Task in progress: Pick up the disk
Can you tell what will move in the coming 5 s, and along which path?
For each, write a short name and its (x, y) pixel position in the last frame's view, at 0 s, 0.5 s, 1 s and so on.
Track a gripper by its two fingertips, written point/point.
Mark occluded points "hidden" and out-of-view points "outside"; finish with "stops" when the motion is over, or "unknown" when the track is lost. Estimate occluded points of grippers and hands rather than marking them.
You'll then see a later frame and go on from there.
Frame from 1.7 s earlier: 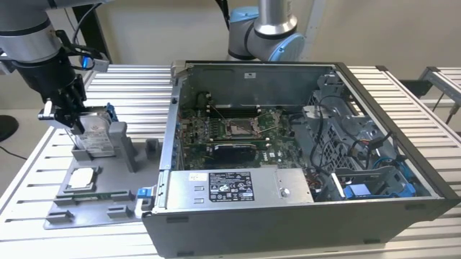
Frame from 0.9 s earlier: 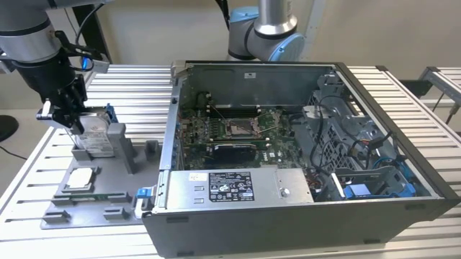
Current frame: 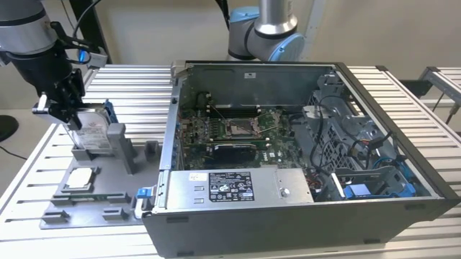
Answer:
hard disk in blue caddy: (91, 129) (90, 126) (88, 122) (86, 116) (82, 108) (78, 98) (73, 88) (69, 79) (63, 67) (57, 53) (53, 47)
gripper: (80, 124)/(80, 124) (78, 121)/(78, 121) (76, 116)/(76, 116) (73, 111)/(73, 111) (67, 101)/(67, 101) (62, 91)/(62, 91) (57, 81)/(57, 81) (51, 70)/(51, 70) (44, 58)/(44, 58) (37, 45)/(37, 45) (31, 34)/(31, 34)

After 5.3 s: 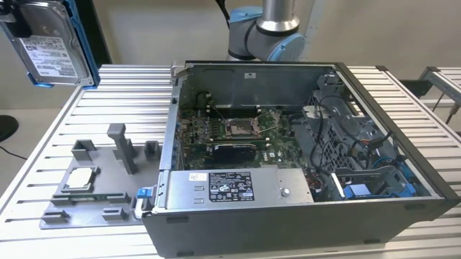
hard disk in blue caddy: (51, 44) (56, 43) (66, 44) (76, 44) (89, 44) (104, 44) (116, 44) (126, 44) (137, 45) (150, 45) (162, 45)
gripper: (30, 33)/(30, 33) (33, 33)/(33, 33) (46, 33)/(46, 33) (62, 32)/(62, 32) (75, 32)/(75, 32) (90, 32)/(90, 32) (102, 32)/(102, 32) (109, 32)/(109, 32) (120, 32)/(120, 32) (134, 33)/(134, 33) (149, 34)/(149, 34)

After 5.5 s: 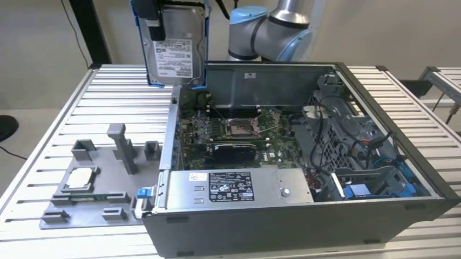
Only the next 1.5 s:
hard disk in blue caddy: (175, 45) (188, 45) (201, 46) (215, 46)
gripper: (163, 35)/(163, 35) (178, 35)/(178, 35) (192, 35)/(192, 35) (206, 35)/(206, 35)

